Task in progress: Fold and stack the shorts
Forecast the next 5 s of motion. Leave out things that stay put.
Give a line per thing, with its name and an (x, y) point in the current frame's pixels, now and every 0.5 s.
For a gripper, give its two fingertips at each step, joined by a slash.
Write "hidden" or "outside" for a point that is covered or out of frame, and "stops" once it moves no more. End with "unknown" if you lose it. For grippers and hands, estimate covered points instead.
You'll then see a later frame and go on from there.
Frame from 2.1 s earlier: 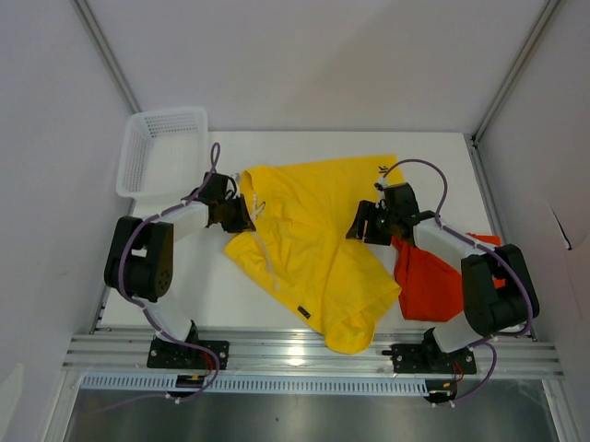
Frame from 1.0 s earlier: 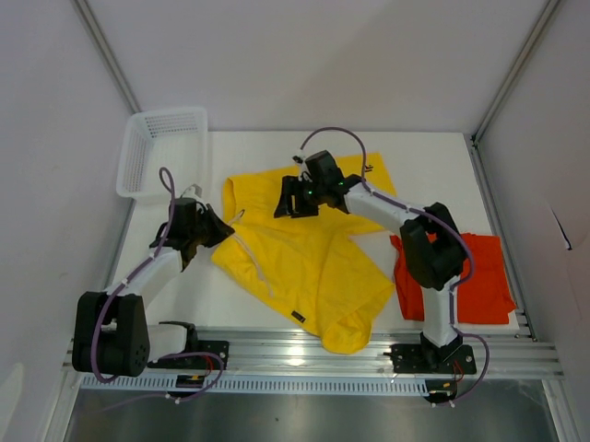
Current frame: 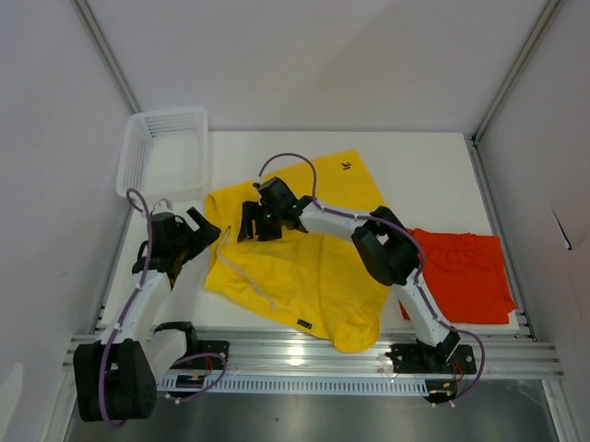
yellow shorts: (304, 247) (304, 247) (302, 246) (298, 247) (295, 249) (294, 249) (294, 250) (293, 250) (292, 250) (293, 254) (294, 264)
robot's left gripper: (196, 248)/(218, 231) (201, 246)/(213, 233) (209, 235)/(210, 234) (210, 234)/(210, 234) (208, 234)/(209, 233) (204, 237)/(211, 228) (206, 237)/(207, 236) (197, 240)/(200, 236) (188, 251)/(205, 231) (205, 237)/(219, 224) (216, 232)/(218, 230)
robot's right gripper: (240, 241)/(257, 240) (233, 233)/(246, 234) (229, 235)/(237, 236) (222, 238)/(226, 239) (219, 240)/(223, 241) (218, 246)/(221, 246) (219, 250)/(222, 250) (219, 251)/(221, 251) (219, 251)/(221, 251) (219, 252)/(221, 252) (223, 255)/(230, 254)

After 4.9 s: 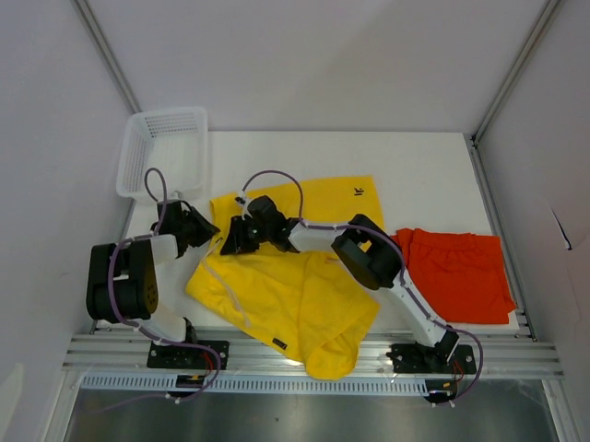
yellow shorts: (294, 264) (295, 264) (295, 264) (295, 264) (295, 264) (296, 264) (298, 258) (297, 254) (295, 250) (289, 249) (289, 249)
robot's left gripper: (215, 233)/(218, 230) (218, 231)/(219, 230) (218, 231)/(219, 230) (213, 234)/(221, 228) (202, 238)/(218, 225) (207, 242)/(224, 230) (229, 252)/(242, 243) (232, 247)/(244, 239) (225, 244)/(238, 235) (222, 240)/(234, 231) (223, 240)/(235, 231)
robot's right gripper: (222, 254)/(227, 254) (253, 258)/(271, 255) (342, 276)/(362, 275) (365, 301)/(382, 307) (358, 303)/(370, 310) (370, 296)/(371, 297) (380, 277)/(380, 277) (400, 260)/(403, 264) (383, 261)/(390, 270) (366, 280)/(376, 287) (358, 281)/(365, 286)

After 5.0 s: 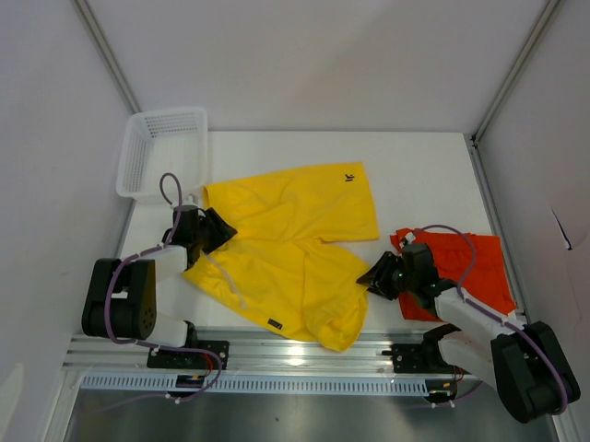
robot's right gripper: (358, 281)/(365, 286) (364, 282)/(368, 284) (360, 280)/(366, 284) (364, 272)/(364, 272) (389, 253)/(389, 253) (389, 234)/(390, 238) (395, 225)/(399, 236) (349, 288)/(364, 292) (341, 321)/(358, 321) (339, 319)/(354, 315) (339, 323)/(352, 316)

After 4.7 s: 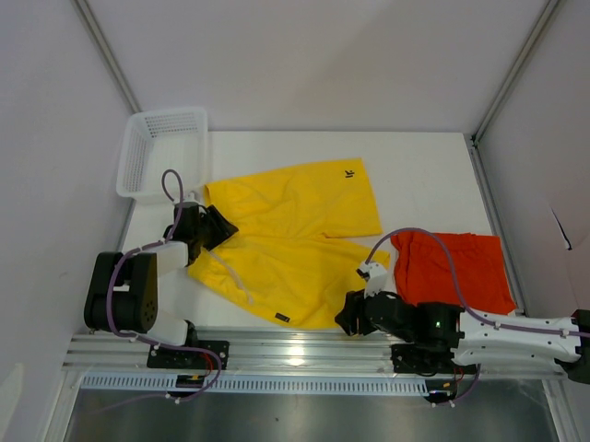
robot's right gripper: (336, 318)/(351, 313) (339, 322)/(350, 317) (334, 335)/(334, 335) (350, 368)/(350, 368) (360, 361)/(372, 354) (373, 304)/(389, 307) (369, 283)/(380, 288) (364, 282)/(374, 286) (365, 286)/(376, 290) (375, 275)/(375, 275) (387, 273)/(388, 274)

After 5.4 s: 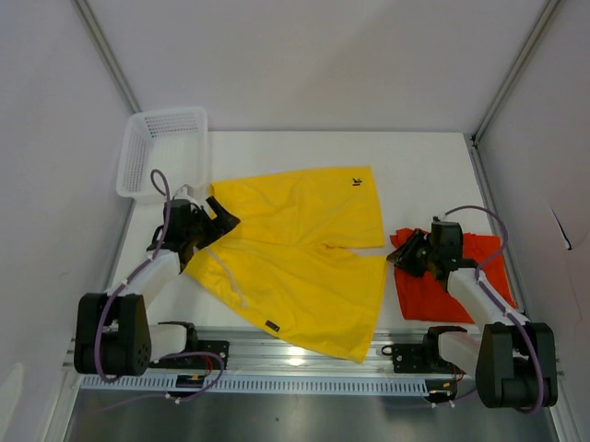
yellow shorts: (298, 253) (298, 253) (298, 253) (299, 237) (305, 218) (306, 211) stops
robot's left gripper: (217, 234)/(237, 221) (209, 234)/(231, 219) (228, 227)/(250, 213) (236, 211)/(257, 196) (243, 189)/(263, 173) (223, 175)/(245, 157) (204, 241)/(225, 222) (200, 262)/(221, 241) (199, 269)/(218, 247) stops
robot's right gripper: (388, 257)/(394, 262) (361, 224)/(374, 232) (349, 218)/(349, 218) (348, 200)/(348, 200) (352, 167)/(355, 170) (364, 142)/(385, 158) (364, 235)/(381, 255) (343, 290)/(362, 310) (350, 299)/(373, 315) (356, 282)/(368, 301) (361, 291)/(361, 292)

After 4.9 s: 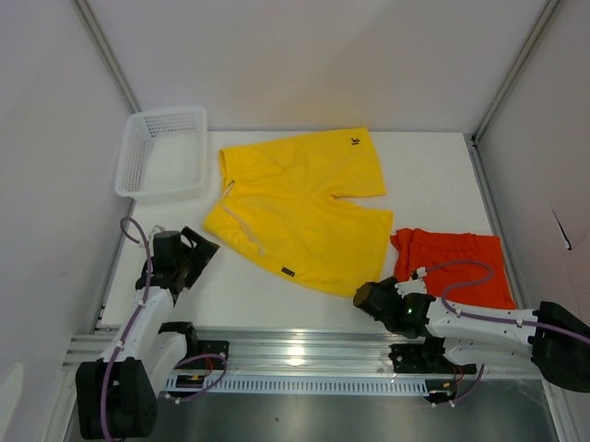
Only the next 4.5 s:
yellow shorts: (305, 211) (309, 212) (309, 212) (315, 209) (324, 205) (327, 206) (326, 207) (327, 207) (313, 216) (302, 226)
robot's left gripper: (199, 271)/(216, 247) (206, 265)/(218, 243) (212, 252)/(218, 237) (218, 240)/(222, 228) (221, 226)/(227, 214) (227, 219)/(227, 219) (226, 227)/(228, 222) (228, 218)/(228, 218) (207, 220)/(207, 220) (201, 251)/(201, 251)
robot's right gripper: (360, 289)/(362, 294) (368, 297)/(368, 297) (368, 299)/(368, 299) (367, 300)/(367, 300) (364, 300)/(364, 300) (363, 301)/(363, 301) (360, 303)/(360, 303) (359, 304)/(359, 304) (357, 305)/(357, 305) (357, 310)/(357, 310)

